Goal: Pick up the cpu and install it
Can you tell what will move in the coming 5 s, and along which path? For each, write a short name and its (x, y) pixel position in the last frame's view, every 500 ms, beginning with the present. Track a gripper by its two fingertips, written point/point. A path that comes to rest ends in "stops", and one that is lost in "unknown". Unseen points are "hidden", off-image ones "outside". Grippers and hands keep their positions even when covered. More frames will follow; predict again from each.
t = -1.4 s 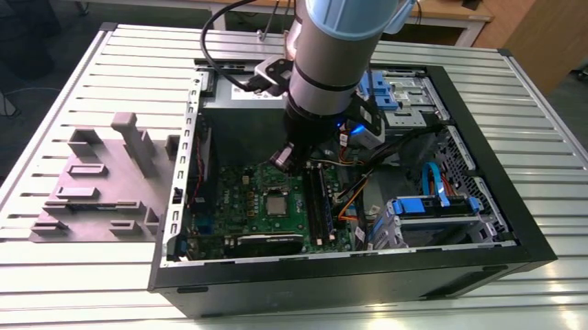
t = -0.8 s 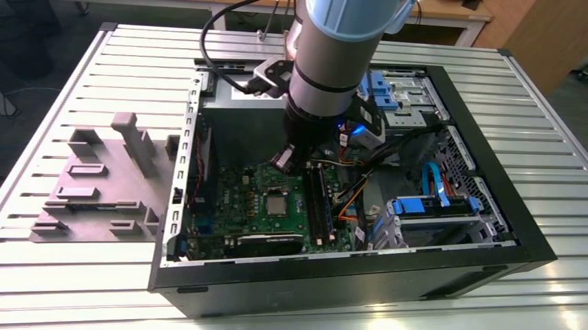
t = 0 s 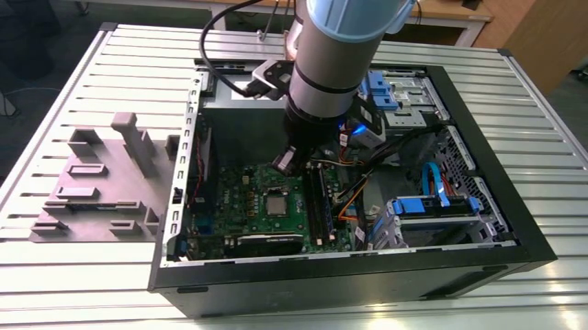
metal CPU socket retention plate: (276, 182) (276, 182) (276, 182) (276, 182) (276, 182) (276, 182) (276, 183) (276, 184) (276, 193) (277, 205) (277, 205)

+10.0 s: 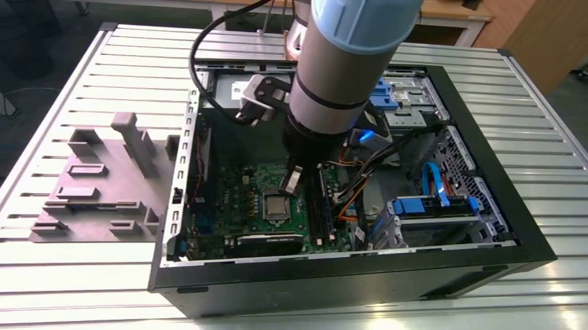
gripper: (296, 191)/(296, 191) (291, 192)/(291, 192) (285, 195)/(285, 195) (285, 197)/(285, 197) (285, 199)/(285, 199) (285, 199)/(285, 199) (285, 199)/(285, 199) (285, 197)/(285, 197) (286, 192)/(286, 192) (286, 189)/(286, 189) (286, 186)/(286, 186)

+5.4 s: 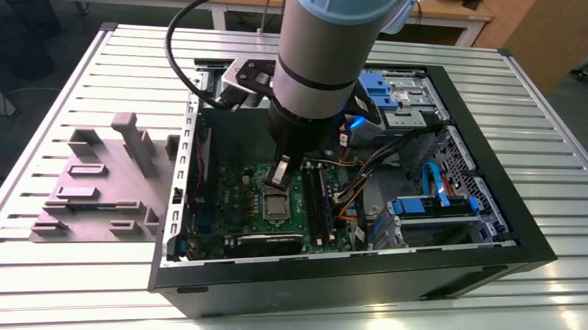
gripper: (286, 183)/(286, 184) (286, 177)/(286, 177) (286, 171)/(286, 171) (286, 167)/(286, 167) (288, 164)/(288, 164) (293, 161)/(293, 161) (294, 157)/(293, 157) stops

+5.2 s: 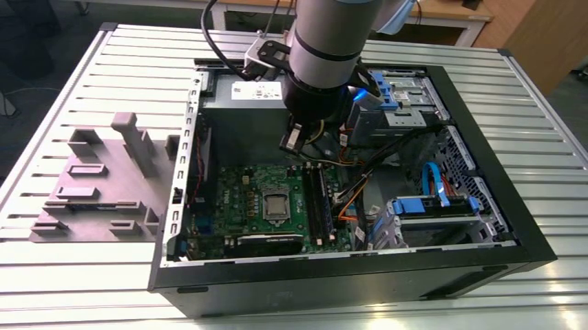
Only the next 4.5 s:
gripper: (296, 155)/(296, 155) (296, 156)/(296, 156) (296, 156)/(296, 157) (295, 158)/(295, 158) (295, 159)/(295, 159) (295, 160)/(295, 160) (296, 162)/(296, 162) (296, 164)/(296, 165) (296, 167)/(296, 167) (296, 169)/(296, 170)

